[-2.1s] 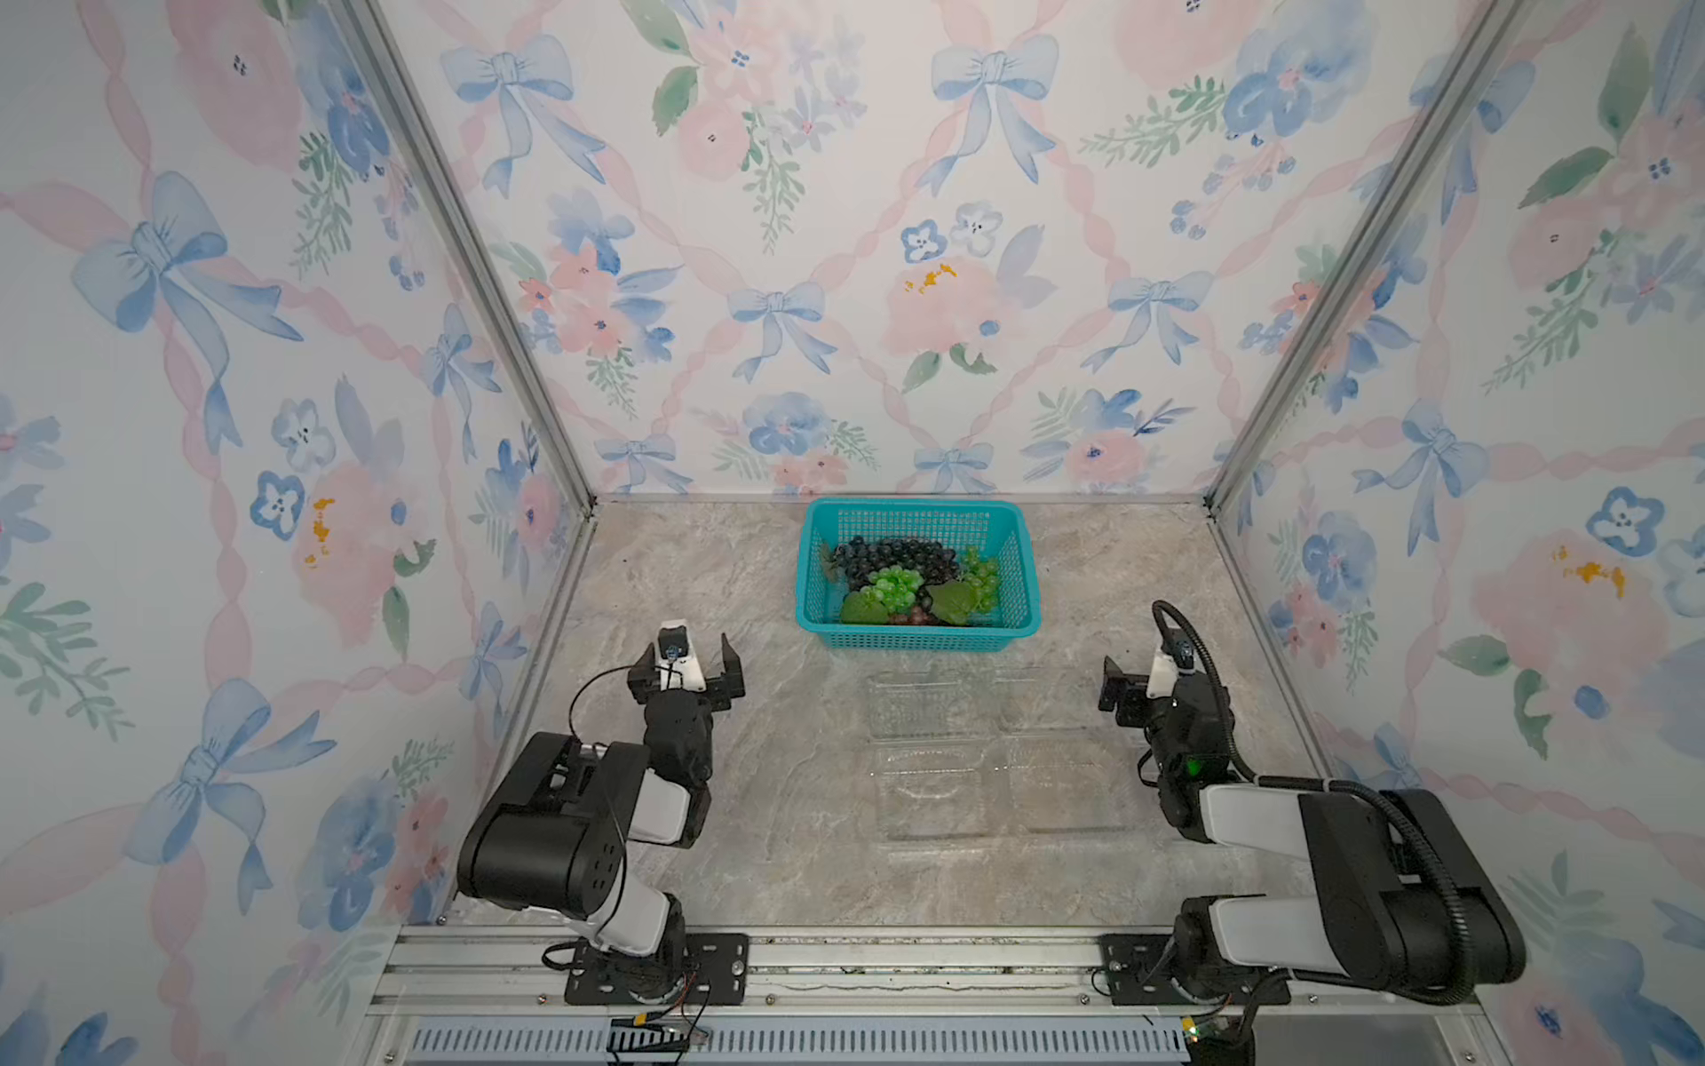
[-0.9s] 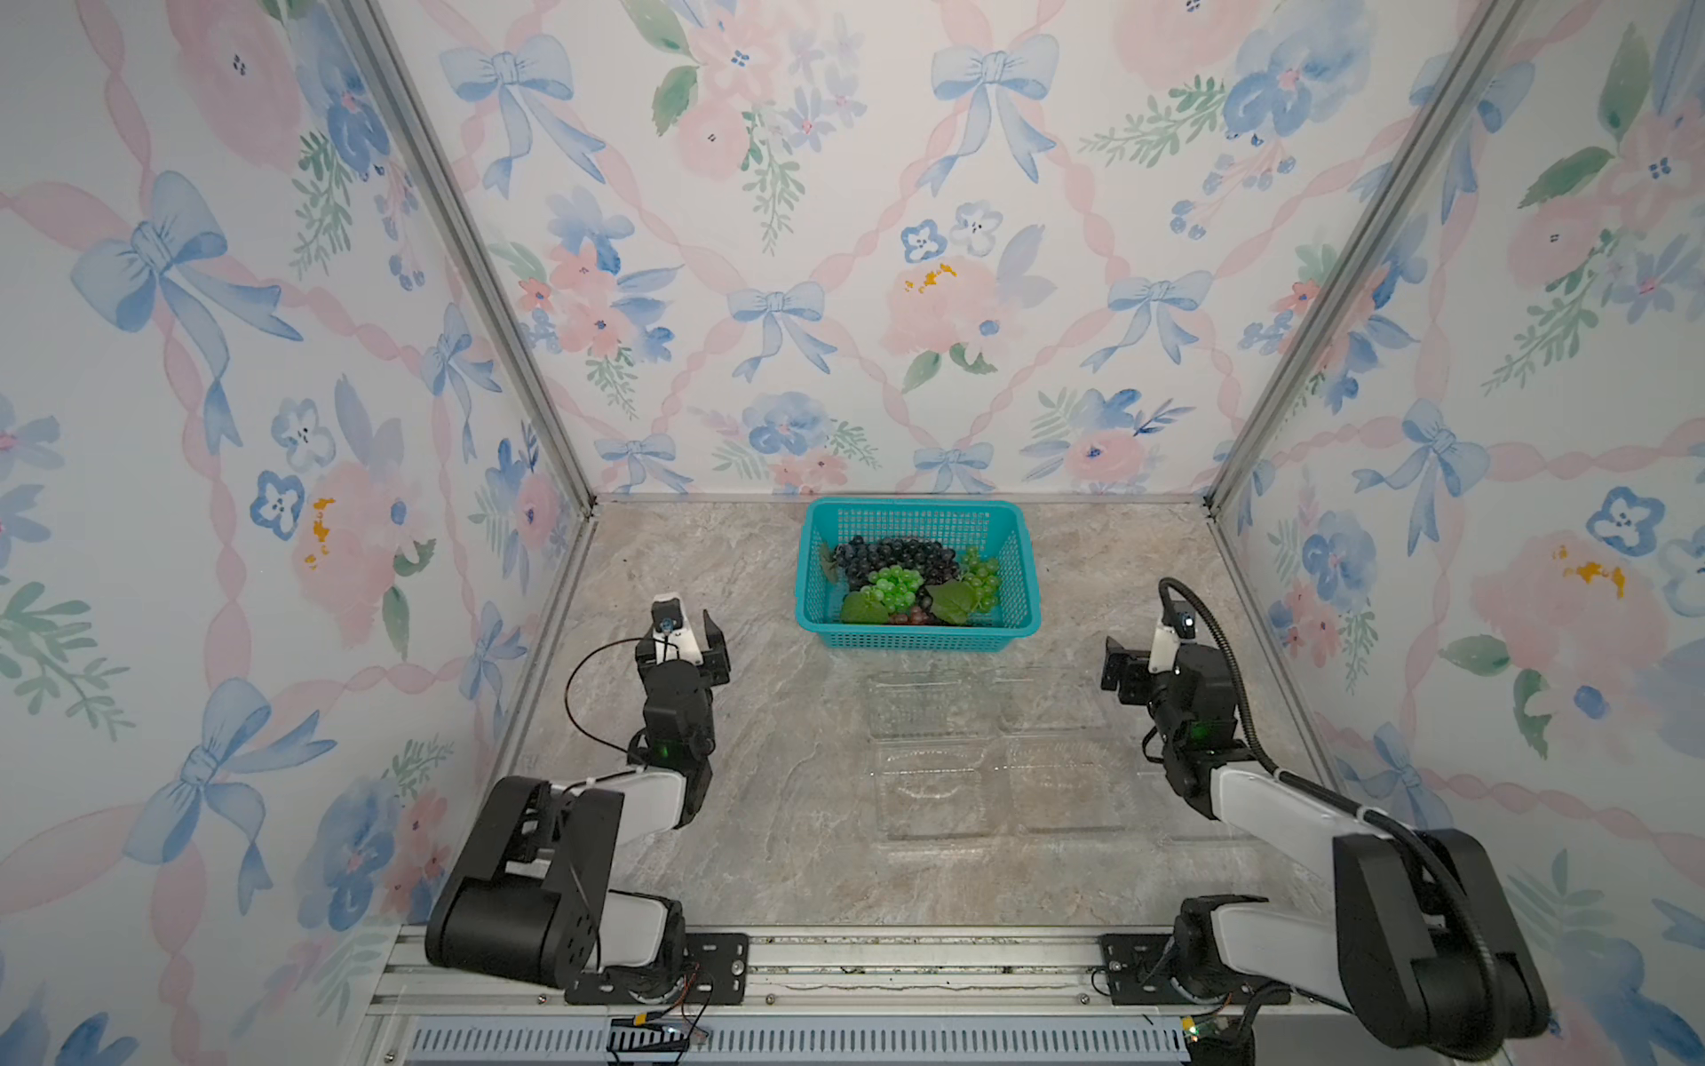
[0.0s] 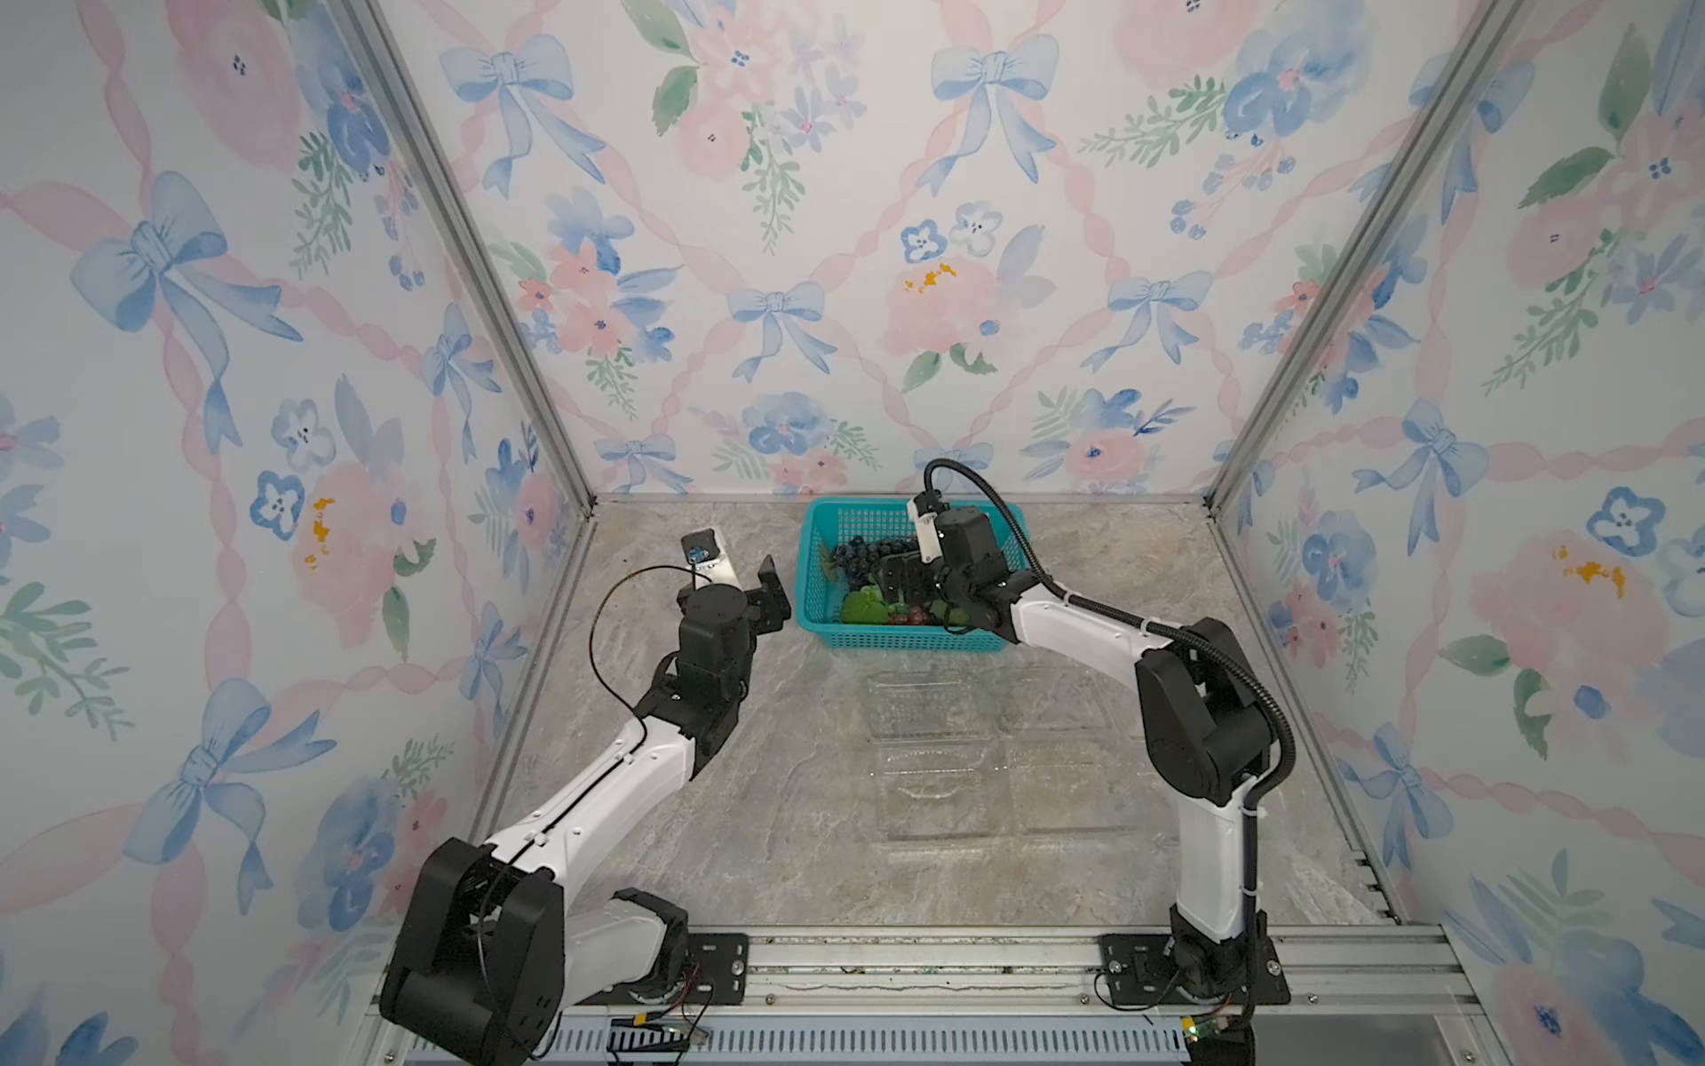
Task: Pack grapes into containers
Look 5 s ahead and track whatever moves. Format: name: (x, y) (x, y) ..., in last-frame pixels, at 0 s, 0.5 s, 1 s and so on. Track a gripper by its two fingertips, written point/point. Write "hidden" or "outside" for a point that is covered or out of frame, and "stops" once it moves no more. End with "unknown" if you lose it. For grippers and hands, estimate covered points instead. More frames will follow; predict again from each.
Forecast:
bright green grape bunch: (885, 594) (885, 594) (885, 594) (880, 596) (884, 589) (897, 575) (914, 568) (930, 620) (932, 736) (921, 784) (917, 784)
robot's left gripper: (718, 571)/(771, 560) (727, 579)/(779, 570) (727, 579)/(780, 569) (726, 580)/(779, 570) (725, 579)/(778, 570) (725, 577)/(779, 567) (728, 571)/(781, 560) (730, 568)/(782, 558) (757, 585)/(807, 579) (780, 593)/(830, 589) (780, 604)/(829, 601)
robot's right gripper: (874, 568)/(927, 557) (874, 574)/(912, 570) (870, 580)/(909, 577) (881, 584)/(902, 582) (900, 577)/(905, 576) (906, 535)/(908, 535) (921, 525)/(923, 524) (936, 575)/(938, 574) (933, 700)/(935, 698) (919, 748)/(921, 746) (911, 762)/(942, 751)

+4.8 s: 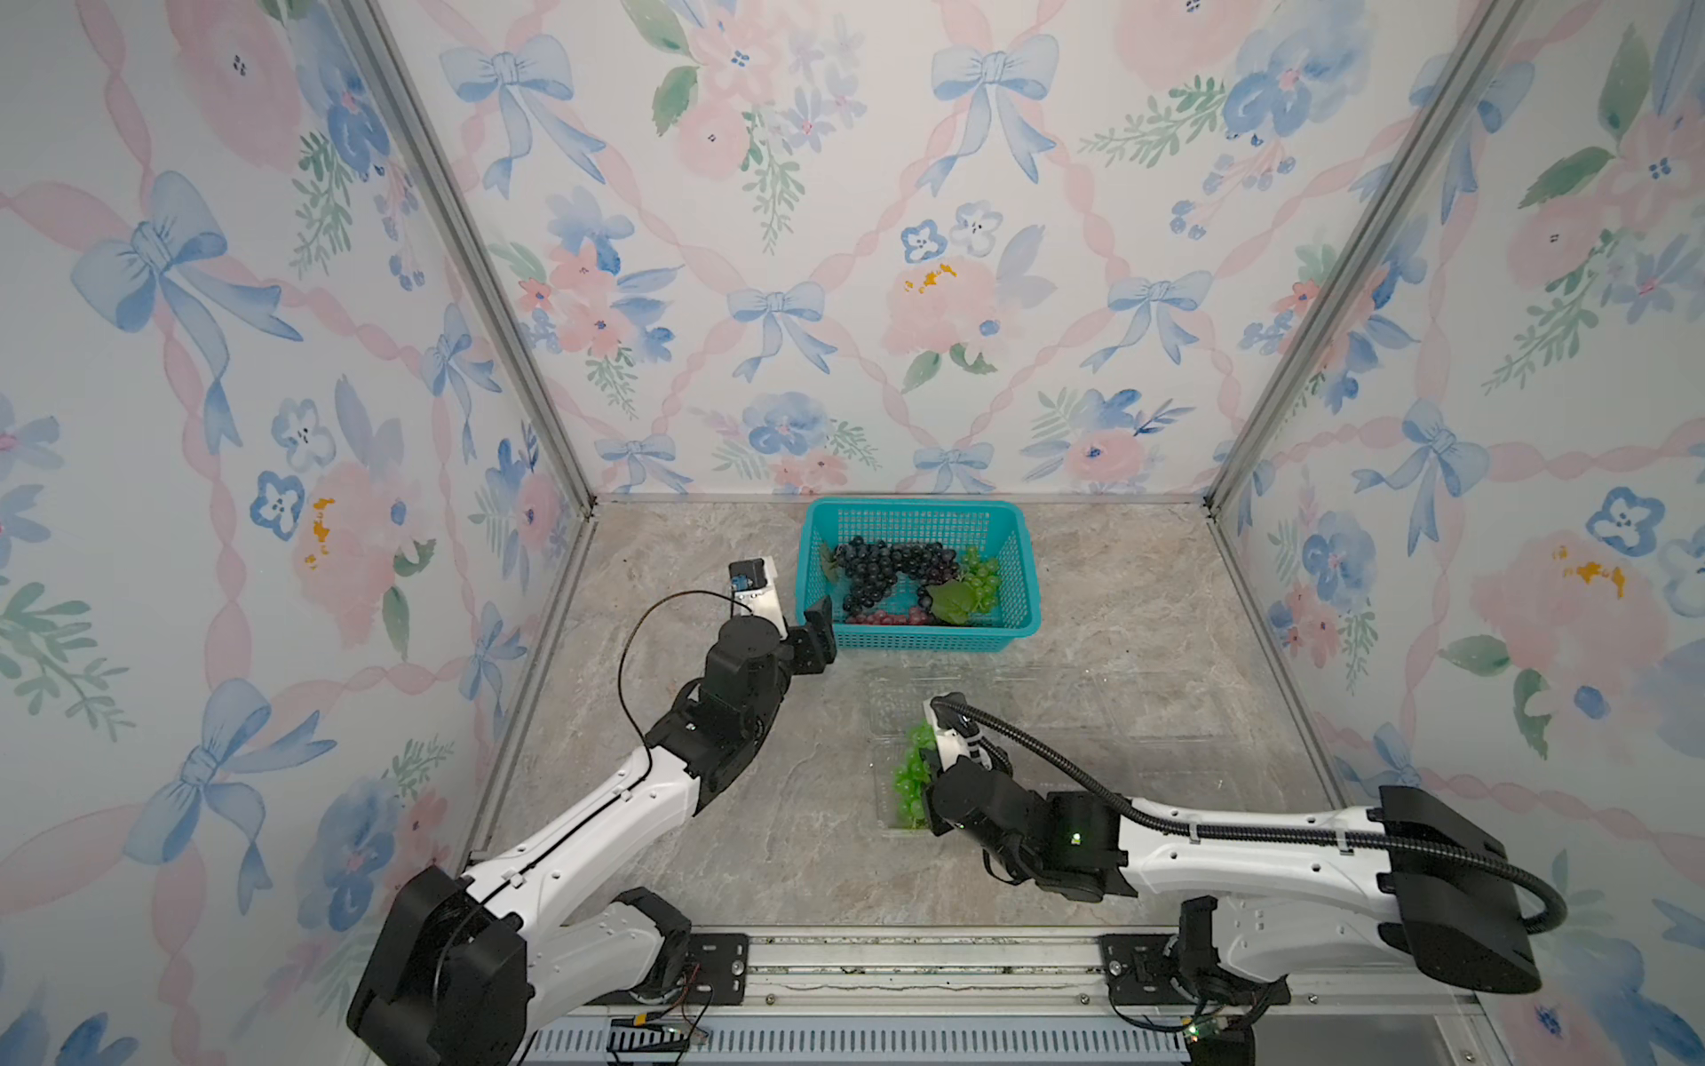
robot's left gripper: (780, 603)/(829, 600) (783, 611)/(831, 609) (855, 697)/(856, 697) (904, 791)/(905, 792) (912, 806)/(913, 806) (918, 797)/(919, 798) (894, 735)/(909, 738) (871, 591)/(910, 586) (873, 562)/(908, 556) stops
robot's right gripper: (922, 753)/(929, 749) (907, 770)/(956, 757) (916, 778)/(968, 767) (913, 782)/(966, 773) (914, 785)/(967, 777) (915, 786)/(968, 778) (953, 754)/(1007, 749) (972, 595)/(1024, 595) (954, 556)/(998, 556) (962, 568)/(1005, 568) (966, 564)/(1005, 563)

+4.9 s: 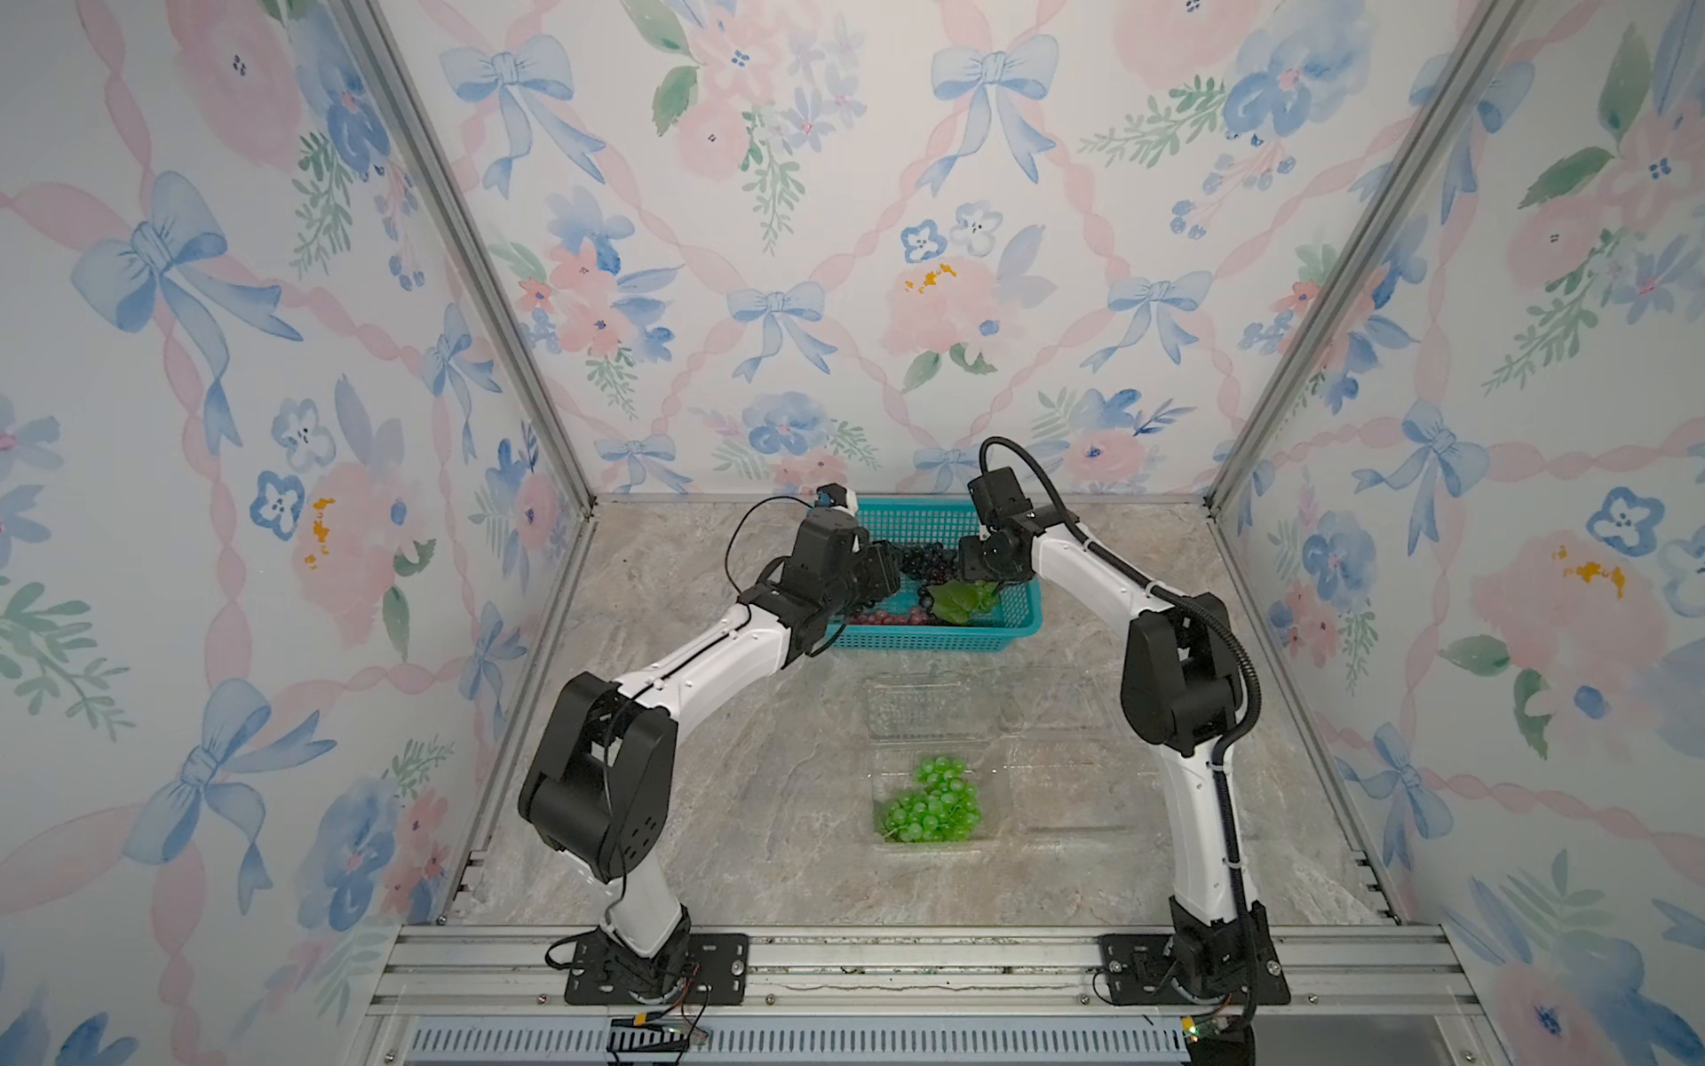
yellow-green grape bunch: (978, 584) (978, 584) (978, 584) (979, 586) (980, 588) (978, 591) (978, 573) (968, 594) (943, 685) (925, 750) (916, 779)
robot's left gripper: (867, 560)/(901, 554) (862, 574)/(896, 568) (852, 574)/(885, 567) (840, 573)/(873, 567) (835, 575)/(868, 568) (834, 570)/(867, 563) (833, 568)/(866, 561) (819, 563)/(852, 554) (794, 577)/(824, 566) (799, 632)/(830, 623) (809, 639)/(841, 631)
robot's right gripper: (968, 565)/(1004, 564) (961, 568)/(1001, 567) (956, 574)/(994, 574) (959, 575)/(982, 576) (967, 578)/(975, 579) (976, 576)/(978, 576) (981, 549)/(983, 549) (972, 556)/(974, 556) (950, 681)/(952, 679) (921, 759)/(924, 757) (900, 789)/(927, 768)

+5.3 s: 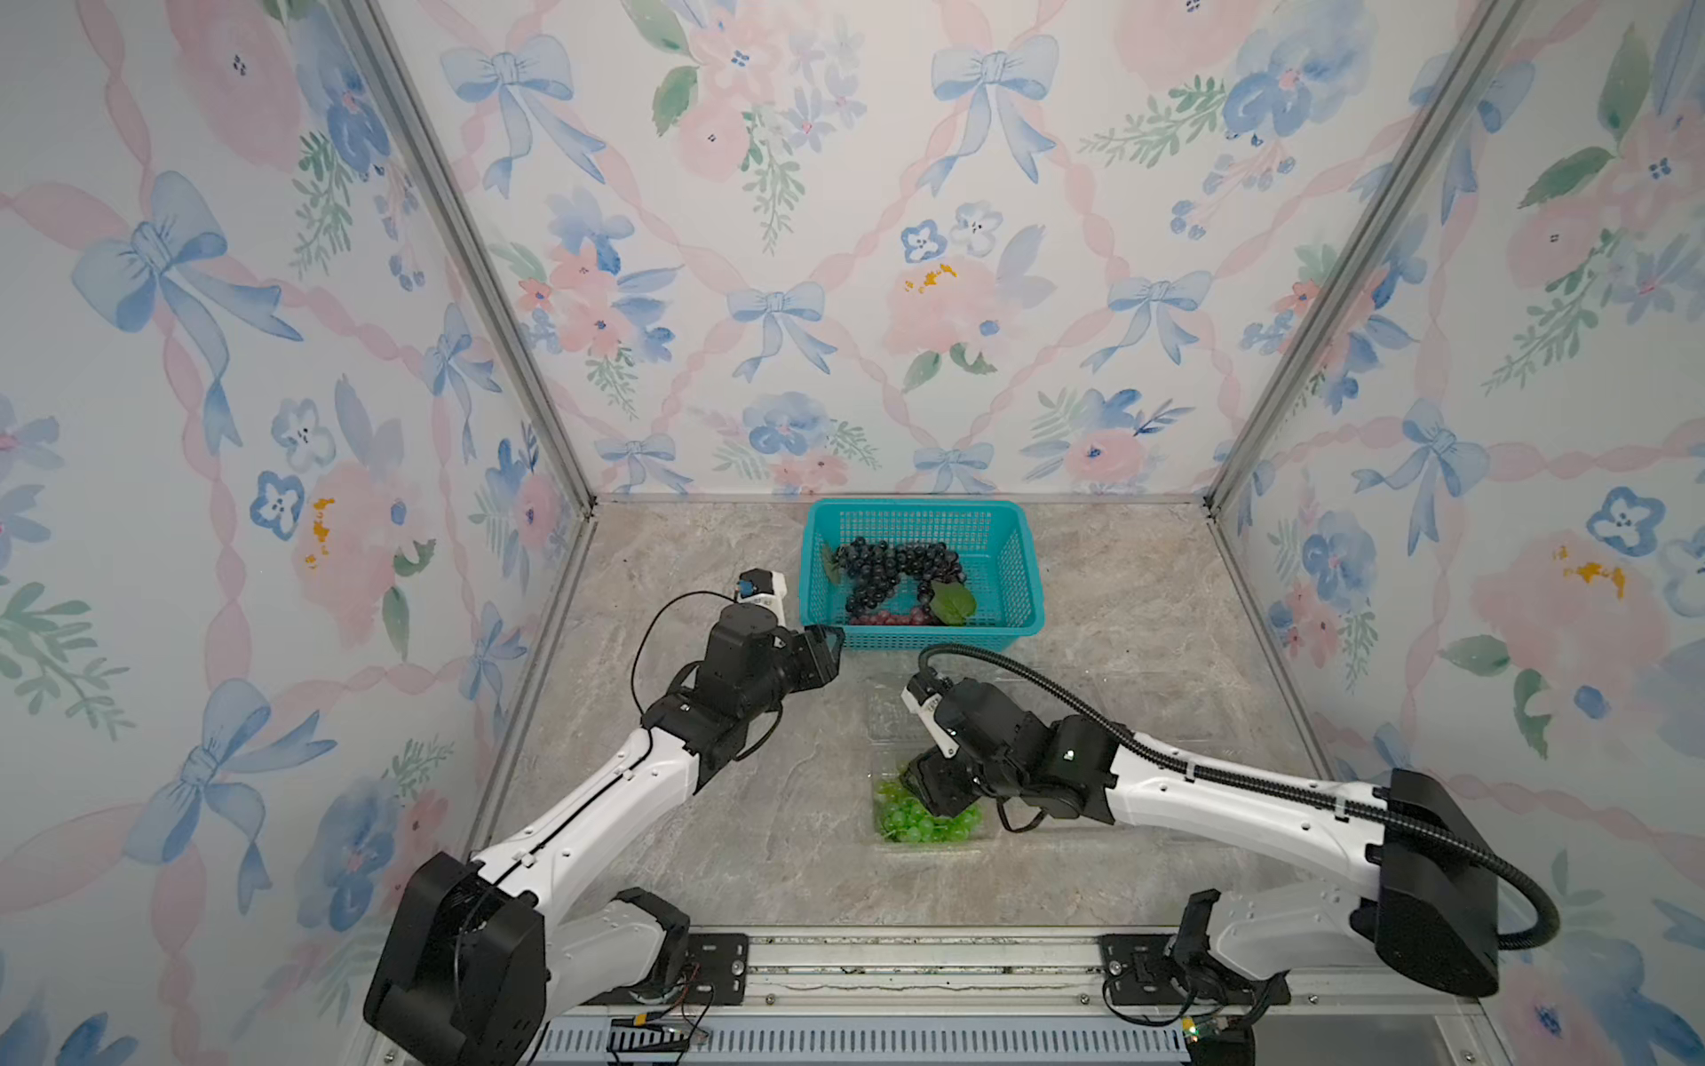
bright green grape bunch: (930, 807) (927, 807) (927, 807) (912, 813) (893, 813) stops
robot's left gripper: (811, 641)/(843, 634) (845, 661)/(862, 659) (861, 673)/(878, 672) (854, 670)/(874, 668) (833, 663)/(857, 659) (826, 685)/(858, 680) (822, 716)/(861, 711) (824, 729)/(862, 722) (837, 720)/(874, 712) stops
robot's right gripper: (903, 780)/(937, 756) (933, 775)/(944, 768) (930, 794)/(939, 789) (904, 792)/(914, 787) (880, 794)/(895, 785) (918, 751)/(956, 739) (936, 731)/(976, 730) (927, 714)/(965, 716) (921, 712)/(961, 715) stops

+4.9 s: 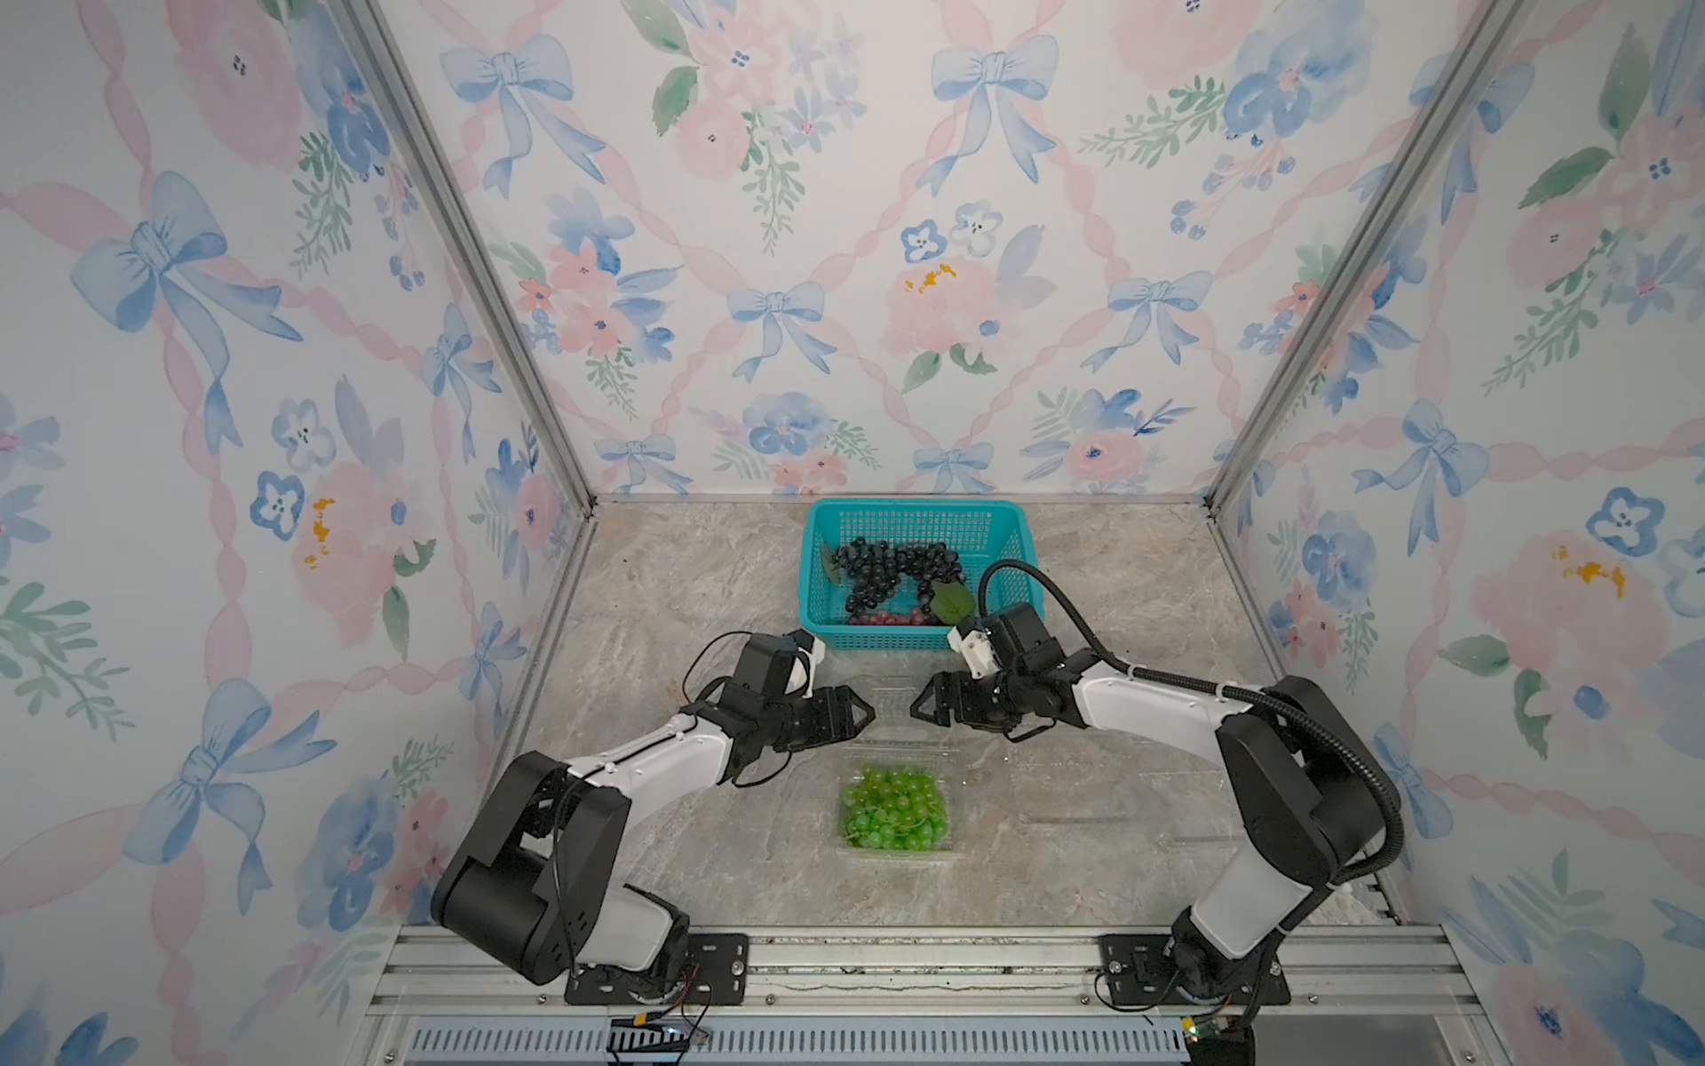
robot's left gripper: (838, 725)/(873, 715) (834, 730)/(869, 719) (831, 731)/(865, 718) (850, 702)/(880, 687) (874, 654)/(902, 640) (868, 618)/(895, 604) (847, 640)/(875, 631) (818, 731)/(844, 725) (827, 801)/(848, 797) (831, 830)/(849, 826) (832, 815)/(854, 810)
robot's right gripper: (913, 711)/(953, 717) (909, 712)/(950, 717) (905, 709)/(945, 713) (904, 692)/(944, 695) (919, 680)/(959, 683) (927, 688)/(965, 685) (914, 747)/(953, 727) (904, 823)/(942, 792) (911, 834)/(950, 803) stops

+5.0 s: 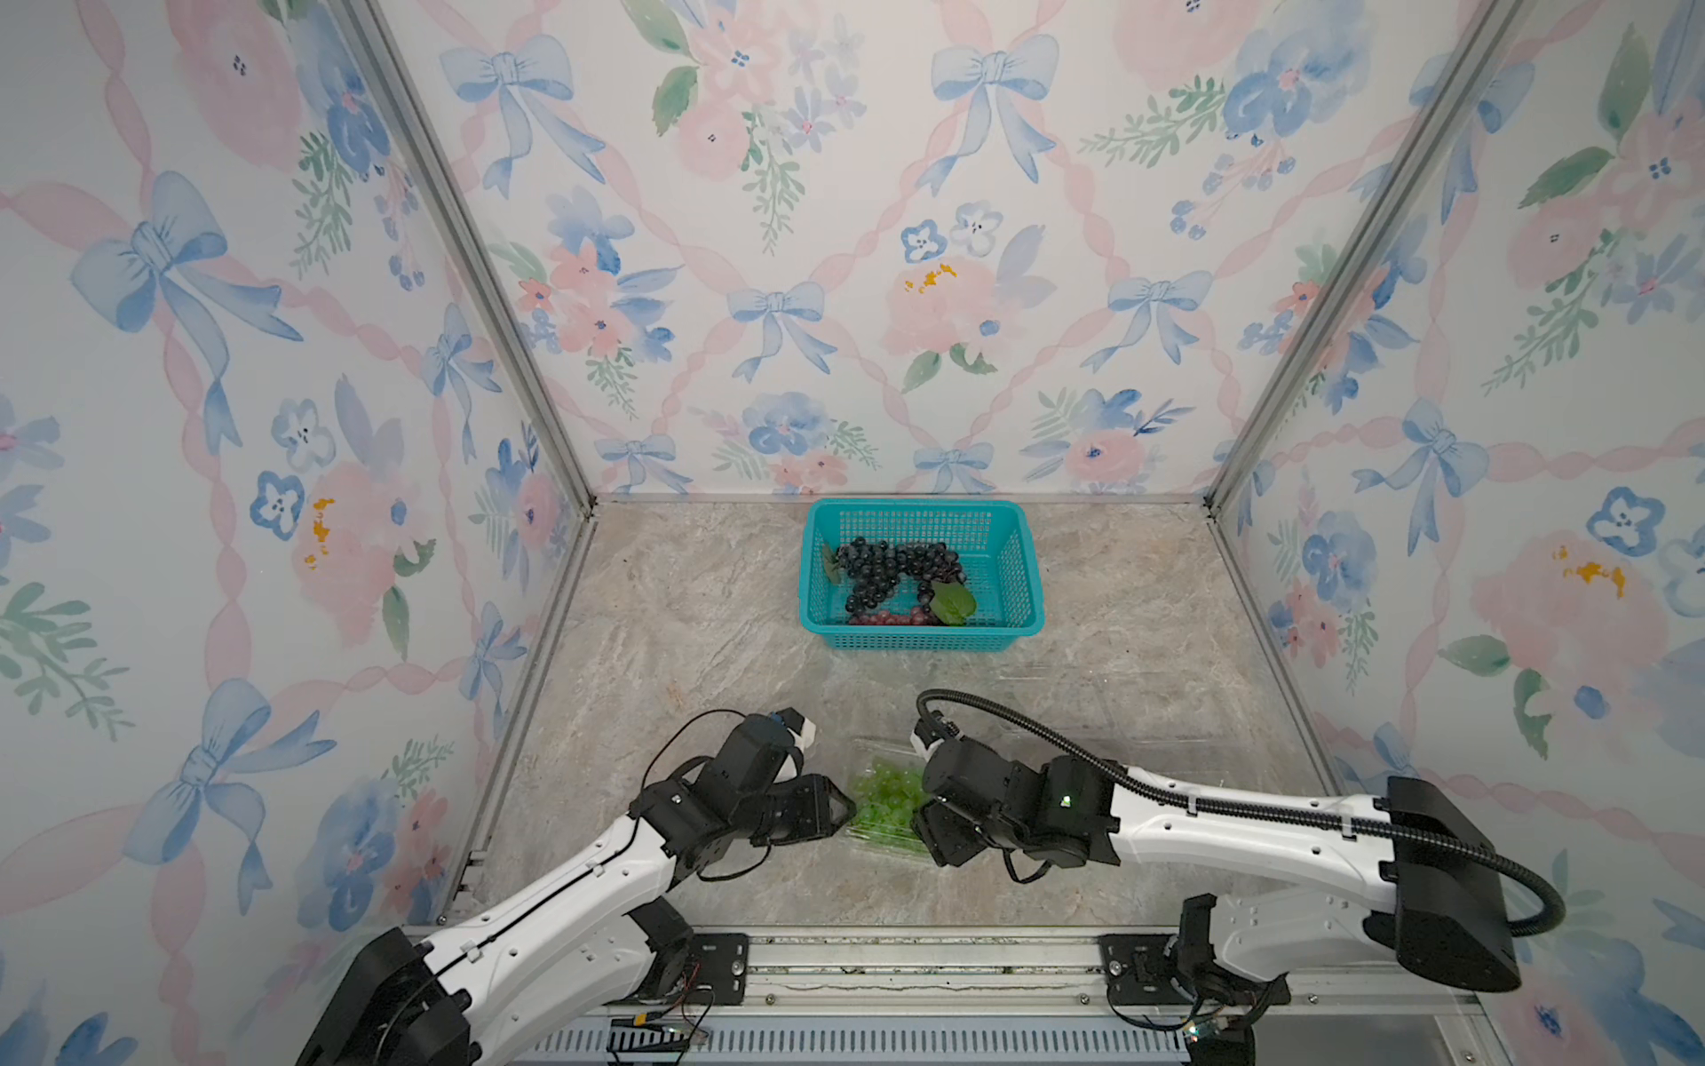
bright green grape bunch: (898, 810) (898, 808) (898, 807) (898, 807) (897, 807) (898, 808) (916, 812) (921, 813) stops
yellow-green grape bunch: (900, 789) (903, 789) (903, 789) (903, 789) (903, 789) (903, 790) (921, 796) (926, 797) stops
clear plastic clamshell container: (903, 797) (903, 797) (903, 797) (903, 797) (903, 797) (905, 800) (921, 804) (926, 805) stops
robot's left gripper: (832, 815)/(854, 810) (839, 776)/(863, 771) (826, 805)/(839, 801) (830, 819)/(838, 816) (829, 830)/(840, 826) (830, 819)/(841, 815) (838, 803)/(846, 800) (843, 791)/(850, 789) (845, 798)/(855, 795) stops
robot's right gripper: (915, 825)/(957, 799) (913, 813)/(955, 792) (916, 816)/(958, 795) (911, 815)/(954, 794) (898, 815)/(945, 791) (882, 810)/(928, 788) (872, 803)/(916, 783) stops

